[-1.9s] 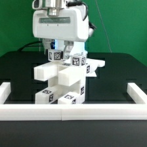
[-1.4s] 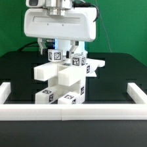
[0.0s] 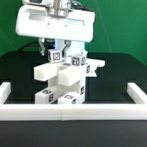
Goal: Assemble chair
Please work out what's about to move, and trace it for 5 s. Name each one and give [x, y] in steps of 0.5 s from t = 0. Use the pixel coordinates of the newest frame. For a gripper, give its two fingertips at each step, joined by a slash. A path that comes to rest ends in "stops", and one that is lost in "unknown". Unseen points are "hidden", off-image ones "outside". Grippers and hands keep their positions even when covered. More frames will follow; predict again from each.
white tagged cube nut: [55, 56] [53, 55] [51, 55] [49, 55] [49, 55] [50, 55] [50, 56] [50, 56] [50, 56] [49, 56] [47, 56]
white chair assembly: [67, 79] [65, 79] [63, 79] [61, 80] [60, 80] [60, 80] [60, 80] [60, 80] [60, 80] [59, 80] [58, 80]
gripper: [45, 55]/[61, 57] [48, 56]/[58, 57] [48, 56]/[58, 57] [47, 56]/[55, 57] [48, 57]/[54, 58] [50, 57]/[53, 58] [46, 56]/[59, 59] [43, 56]/[63, 59] [39, 56]/[62, 59] [36, 56]/[60, 58] [42, 57]/[53, 58]

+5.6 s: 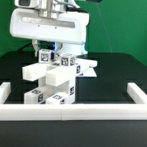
white chair assembly: [56, 80] [55, 80] [54, 80] [53, 80] stops
gripper: [40, 57]/[51, 59] [41, 58]/[50, 59] [43, 58]/[49, 59] [45, 58]/[48, 59] [43, 57]/[50, 59] [38, 55]/[55, 57] [34, 55]/[55, 57] [38, 54]/[59, 55] [40, 50]/[61, 50] [33, 51]/[56, 51] [31, 51]/[54, 51]

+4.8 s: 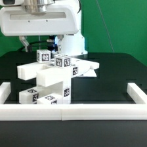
gripper: [31, 51]/[55, 51] [29, 54]/[54, 53] [30, 54]/[55, 53] [37, 54]/[48, 54] [38, 54]/[48, 54] [39, 53]/[48, 54] [41, 53]/[47, 55] [41, 53]/[48, 55] [36, 53]/[53, 56] [32, 54]/[55, 55] [28, 54]/[52, 54]

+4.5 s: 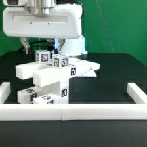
white tagged cube nut: [43, 57] [43, 57] [42, 57] [40, 57] stops
gripper: [32, 54]/[55, 55] [28, 54]/[52, 54] [27, 55]/[51, 53] [34, 54]/[44, 54] [34, 54]/[45, 54] [35, 54]/[44, 55] [37, 53]/[44, 55] [39, 53]/[43, 55] [40, 53]/[44, 56] [35, 53]/[49, 57] [30, 53]/[52, 56]

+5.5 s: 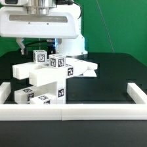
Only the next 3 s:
white chair assembly: [49, 80] [49, 80] [48, 81] [48, 81] [47, 81] [46, 80] [45, 80]
gripper: [27, 54]/[52, 55] [28, 55]/[48, 55] [32, 55]/[43, 55] [33, 54]/[43, 55] [34, 54]/[43, 56] [36, 54]/[42, 56] [38, 54]/[41, 56]

